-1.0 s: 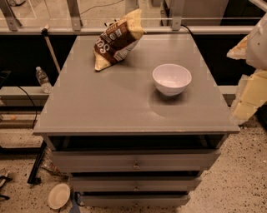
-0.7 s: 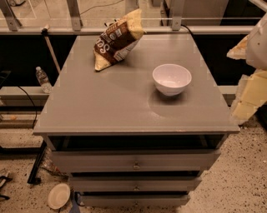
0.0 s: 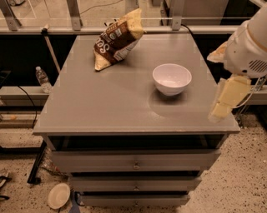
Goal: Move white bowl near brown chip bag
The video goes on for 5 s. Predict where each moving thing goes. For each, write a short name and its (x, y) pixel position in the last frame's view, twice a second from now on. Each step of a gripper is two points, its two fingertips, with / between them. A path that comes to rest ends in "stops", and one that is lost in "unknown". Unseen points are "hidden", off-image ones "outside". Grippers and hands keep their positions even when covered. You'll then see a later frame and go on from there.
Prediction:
white bowl: (172, 79) (172, 79) (172, 79) (172, 79) (172, 79) (172, 79) (172, 79) (168, 79) (170, 66) (168, 64) (161, 57)
robot gripper with yellow fingers: (208, 58)/(213, 119) (188, 60)/(193, 115) (177, 60)/(182, 112) (172, 62)/(178, 113) (166, 66)/(173, 115) (165, 72)/(170, 113) (164, 83)/(164, 103) (166, 81)/(164, 93) (169, 69)/(167, 79) (167, 67)/(165, 78) (161, 61)/(161, 71)

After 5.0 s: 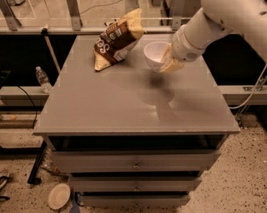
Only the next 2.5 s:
white bowl: (161, 57) (152, 53) (145, 53) (140, 53) stops
robot gripper with yellow fingers: (161, 61)/(161, 71) (153, 57)/(153, 67) (147, 57)/(147, 66) (142, 56)/(143, 65) (141, 57)/(141, 66) (137, 50)/(144, 74)

